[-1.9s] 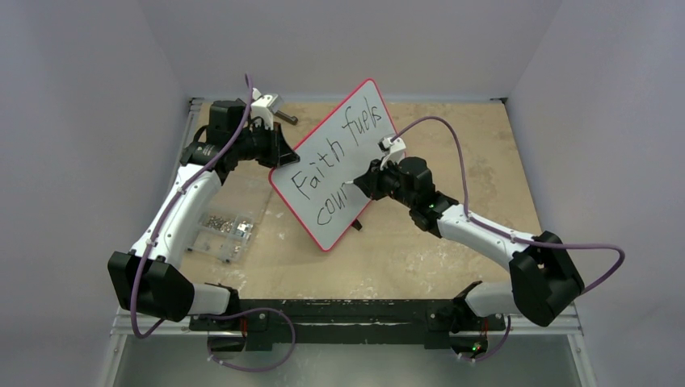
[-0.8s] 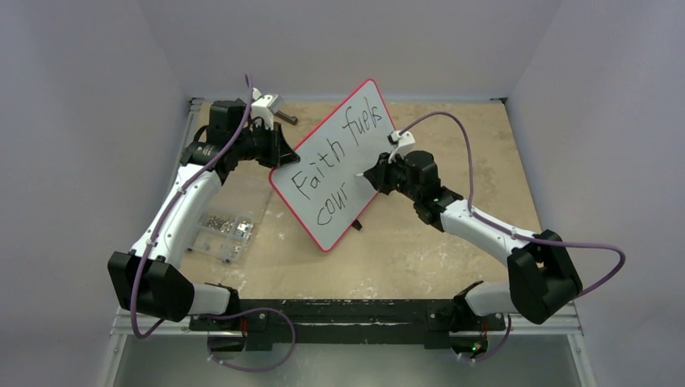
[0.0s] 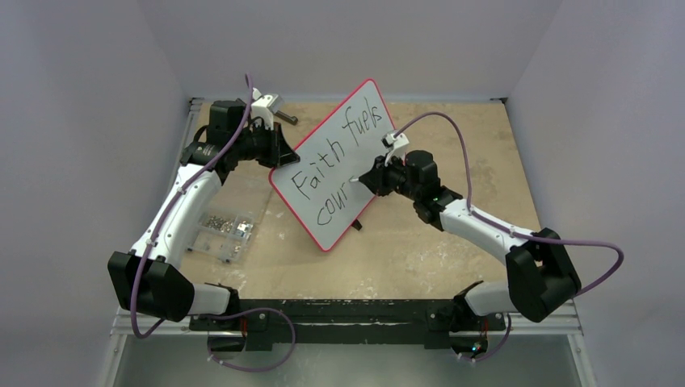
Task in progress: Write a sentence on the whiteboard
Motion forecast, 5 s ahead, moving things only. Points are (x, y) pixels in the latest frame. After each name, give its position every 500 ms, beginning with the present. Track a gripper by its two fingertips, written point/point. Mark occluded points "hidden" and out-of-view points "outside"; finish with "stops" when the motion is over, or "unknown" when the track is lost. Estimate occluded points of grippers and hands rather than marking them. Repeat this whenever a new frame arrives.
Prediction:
white marker pen: (364, 180) (366, 183) (369, 175) (368, 173) (370, 177) (375, 177) (379, 167) (378, 162) stops
robot's right gripper: (361, 177)/(363, 176) (363, 180)/(365, 179) (365, 171)/(367, 170) (365, 172)/(367, 171) (367, 175)/(370, 175) (371, 176)/(374, 176) (376, 165)/(379, 164) (375, 159)/(378, 158) (369, 159)/(372, 159) stops

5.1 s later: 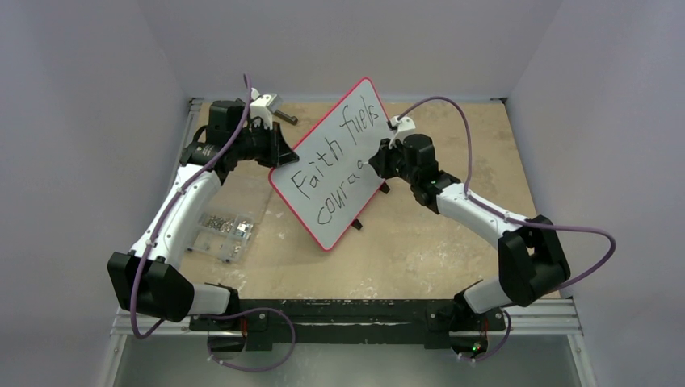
white marker pen: (375, 163) (374, 160) (374, 160) (377, 171) (380, 180) (377, 177) (375, 174) (375, 176) (376, 176) (376, 173) (377, 164)
robot's right gripper: (371, 160)/(373, 159) (370, 159)/(372, 158) (370, 158)/(372, 158) (370, 159)/(372, 158) (376, 178)/(378, 178) (372, 173)/(374, 173) (371, 172)/(373, 172) (371, 174)/(373, 173) (373, 175)/(376, 174) (373, 171)/(375, 171) (371, 163)/(374, 163)

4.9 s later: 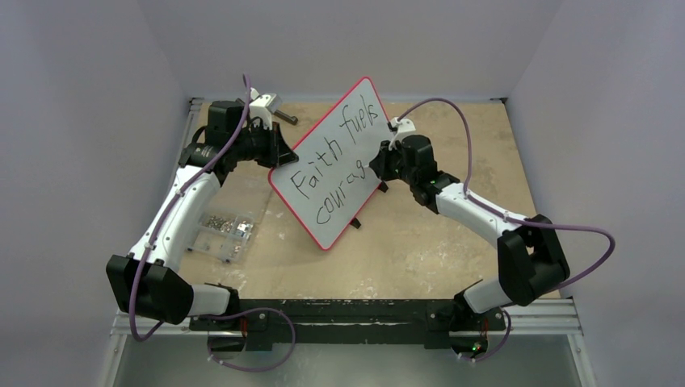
white marker pen: (376, 165) (382, 160) (384, 160) (381, 158) (380, 155) (379, 152) (378, 158) (378, 163) (379, 159) (387, 148) (414, 132)
robot's right gripper: (371, 163)/(374, 163) (381, 157)/(383, 157) (381, 158)/(384, 158) (377, 158)/(380, 158) (377, 152)/(379, 152) (375, 151)/(377, 150) (373, 154)/(376, 154) (375, 163)/(377, 162) (376, 158)/(378, 157) (382, 152)/(384, 152) (412, 129)/(414, 129)

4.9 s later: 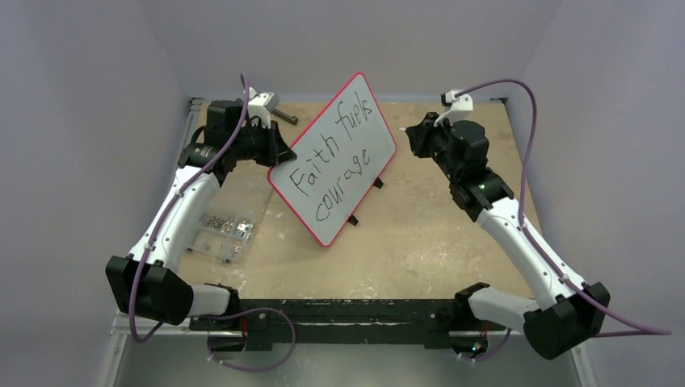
red-framed whiteboard: (335, 160) (333, 164) (347, 157) (385, 164) (385, 173) (398, 178) stops
white marker pen: (413, 130) (416, 141) (425, 140) (430, 143) stops
robot's left gripper: (293, 155)/(294, 155) (292, 162)/(293, 162) (306, 156)/(307, 156) (344, 160)/(346, 160) (341, 171)/(342, 171) (350, 173)/(351, 173) (355, 173)/(357, 174) (348, 185)/(356, 187) (338, 175)/(353, 178) (290, 198)/(316, 197) (288, 240)/(304, 233)
robot's right gripper: (409, 128)/(412, 128) (413, 139)/(416, 139) (422, 139)/(425, 139) stops

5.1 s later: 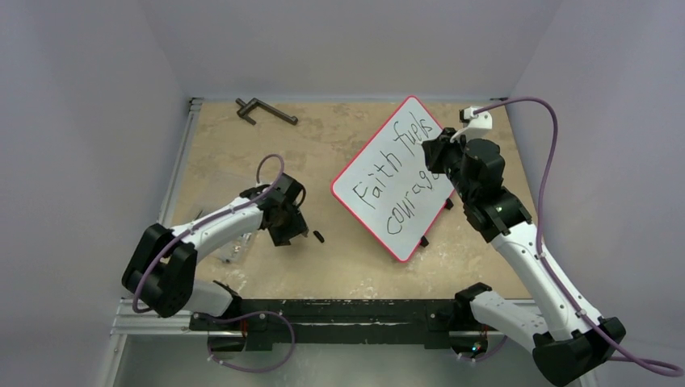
white marker pen: (428, 144) (428, 146) (426, 150) (422, 150) (411, 146) (402, 141) (389, 135) (346, 148) (323, 155) (308, 156) (301, 156)
black marker cap: (319, 236) (319, 236) (319, 236) (311, 230) (280, 207) (268, 193) (254, 160) (260, 153) (264, 147) stops
robot's left gripper: (290, 242)/(304, 235) (303, 238)/(316, 231) (311, 233)/(317, 229) (309, 231)/(311, 230) (274, 200)/(275, 199) (262, 185)/(263, 184) (244, 155)/(245, 154) (250, 150)/(251, 148) (256, 144)/(256, 142) stops
robot's right gripper: (426, 142)/(429, 142) (427, 142)/(430, 142) (424, 147)/(427, 147) (421, 148)/(424, 148) (409, 142)/(412, 141) (401, 138)/(403, 137) (386, 132)/(388, 131) (346, 145)/(347, 143) (322, 152)/(324, 150) (304, 156)/(306, 154) (297, 153)/(299, 151)

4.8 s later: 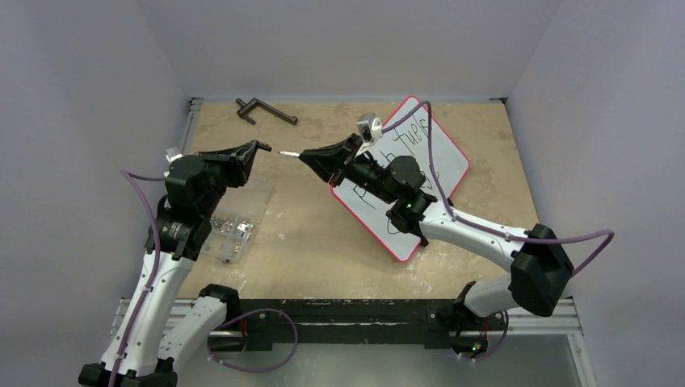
white marker pen: (303, 156) (298, 155) (295, 153) (290, 152) (283, 150) (278, 144) (273, 137) (271, 135) (270, 135) (276, 142) (282, 143)
black marker cap: (263, 146) (265, 147) (265, 148) (263, 147) (261, 147) (257, 141) (252, 132) (250, 131) (248, 132) (253, 138) (261, 138)
robot's left gripper: (254, 145)/(254, 143) (256, 145)/(255, 143) (256, 145)/(256, 143) (258, 146)/(258, 144) (256, 147)/(256, 145) (251, 144)/(251, 142) (247, 133)/(247, 131) (242, 129)/(241, 127) (245, 134)/(244, 130) (270, 149)/(269, 143) (265, 150)/(264, 142)
robot's right gripper: (301, 154)/(302, 152) (295, 154)/(297, 152) (294, 153)/(296, 151) (289, 151)/(290, 150) (282, 149)/(284, 147) (275, 145)/(277, 144) (270, 135)/(272, 134) (264, 131)/(265, 131) (265, 132)/(267, 132) (269, 141)/(271, 140) (280, 137)/(282, 136)

